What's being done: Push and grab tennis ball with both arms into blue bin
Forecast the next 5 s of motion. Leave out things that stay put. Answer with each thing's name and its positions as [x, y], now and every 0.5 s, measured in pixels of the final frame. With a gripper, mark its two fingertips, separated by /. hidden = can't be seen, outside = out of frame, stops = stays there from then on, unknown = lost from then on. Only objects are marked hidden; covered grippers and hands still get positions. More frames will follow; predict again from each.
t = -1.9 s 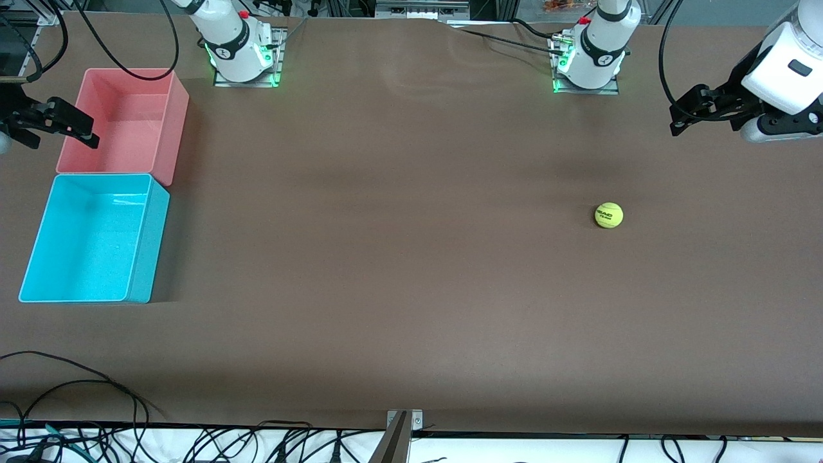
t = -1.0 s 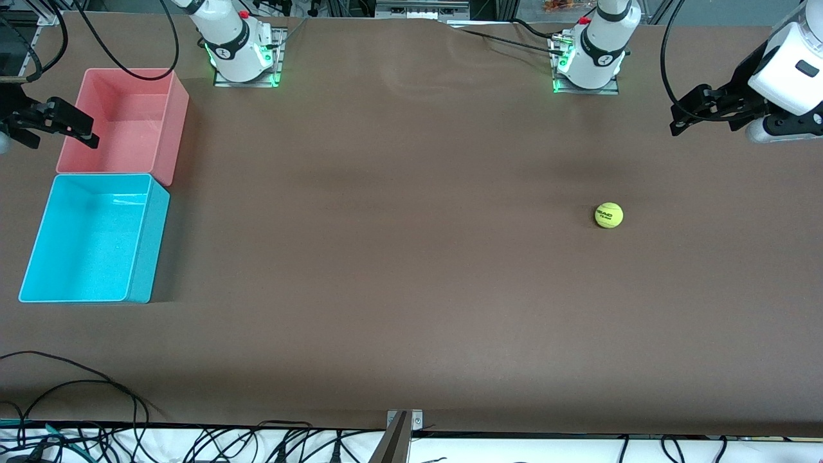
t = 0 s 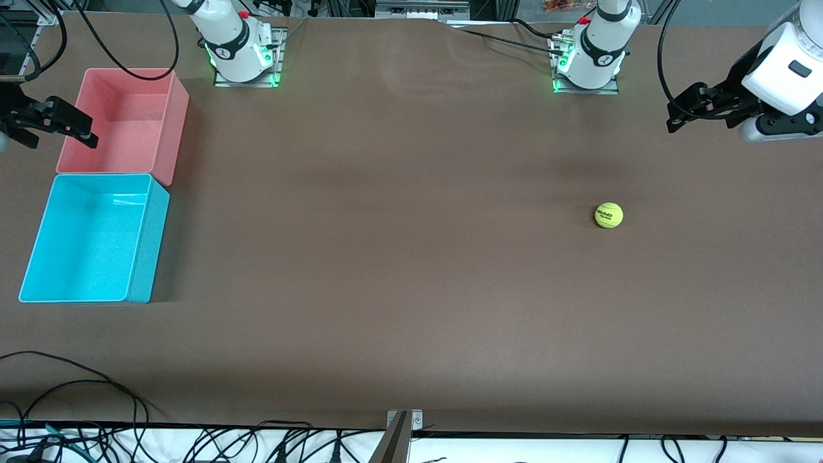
robot's left gripper: [671, 126]/[725, 122] [667, 141]/[718, 136] [649, 147]/[700, 144] [651, 161]/[697, 159] [653, 180]/[694, 179] [649, 183]/[667, 183] [647, 186]/[647, 186] [652, 201]/[653, 202] [647, 201]/[647, 202] [653, 212]/[653, 213] [644, 218]/[644, 218]

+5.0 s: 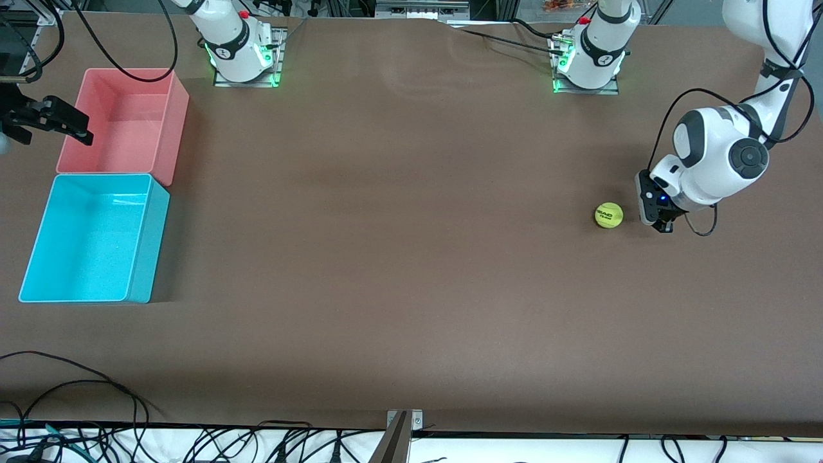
yellow tennis ball: [608, 215] [608, 215] [608, 215] [571, 219] [487, 226] [399, 229] [325, 230] [266, 228] [219, 228] [180, 226] [180, 227]
robot's left gripper: [644, 218]/[644, 218] [635, 218]/[635, 218] [629, 218]/[629, 219] [588, 220]/[589, 220] [554, 217]/[554, 218] [554, 218]/[554, 218] [554, 218]/[554, 218] [559, 211]/[563, 221] [582, 192]/[596, 224] [604, 178]/[622, 212] [655, 167]/[682, 202]
robot's right gripper: [31, 139]/[88, 140] [31, 139]/[88, 140] [31, 139]/[88, 140] [31, 139]/[88, 140] [31, 139]/[88, 140] [31, 139]/[88, 140] [38, 140]/[94, 140] [109, 165]/[158, 160] [135, 181]/[179, 175] [147, 196]/[190, 191] [156, 200]/[197, 195]

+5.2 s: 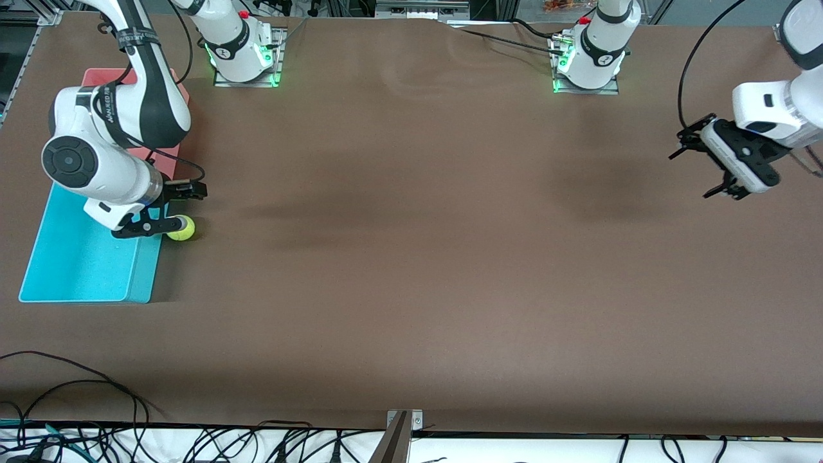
yellow tennis ball: [181, 228] [183, 226] [184, 227] [184, 228] [183, 228] [158, 219] [117, 200] [119, 199] [131, 201] stops
robot's left gripper: [673, 158]/[704, 193] [675, 133]/[723, 156] [682, 132]/[738, 139] [687, 135]/[744, 136] [684, 137]/[740, 139] [685, 137]/[739, 138] [682, 135]/[736, 136] stops
robot's right gripper: [158, 201]/[198, 196] [156, 219]/[194, 213] [160, 230]/[197, 224] [166, 231]/[200, 225] [169, 232]/[194, 228] [141, 223]/[169, 218] [103, 203]/[128, 195] [110, 201]/[129, 191] [129, 205]/[144, 196] [124, 209]/[146, 196] [114, 210]/[137, 196]

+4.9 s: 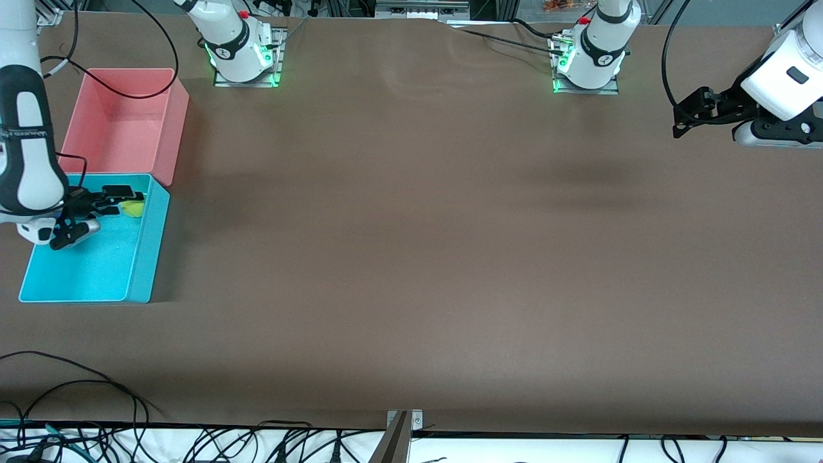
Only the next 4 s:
robot's right gripper: [119, 210]/[142, 197] [66, 195]/[93, 181] [20, 174]/[62, 166] [9, 176]/[61, 175] outside/[33, 152] [44, 156]/[95, 155] [65, 159]/[116, 159] [71, 158]/[123, 159] [61, 154]/[113, 155]

